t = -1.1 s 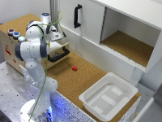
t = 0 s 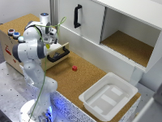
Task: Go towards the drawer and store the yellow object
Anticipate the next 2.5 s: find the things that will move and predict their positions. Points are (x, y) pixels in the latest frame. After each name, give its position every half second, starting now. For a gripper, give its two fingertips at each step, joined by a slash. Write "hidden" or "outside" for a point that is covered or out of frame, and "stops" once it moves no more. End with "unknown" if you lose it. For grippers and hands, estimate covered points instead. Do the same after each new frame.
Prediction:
gripper: (50, 44)/(47, 43) (52, 45)/(50, 44) (50, 45)/(48, 44) (52, 44)/(47, 40) (52, 38)/(43, 37) (48, 36)/(40, 38)

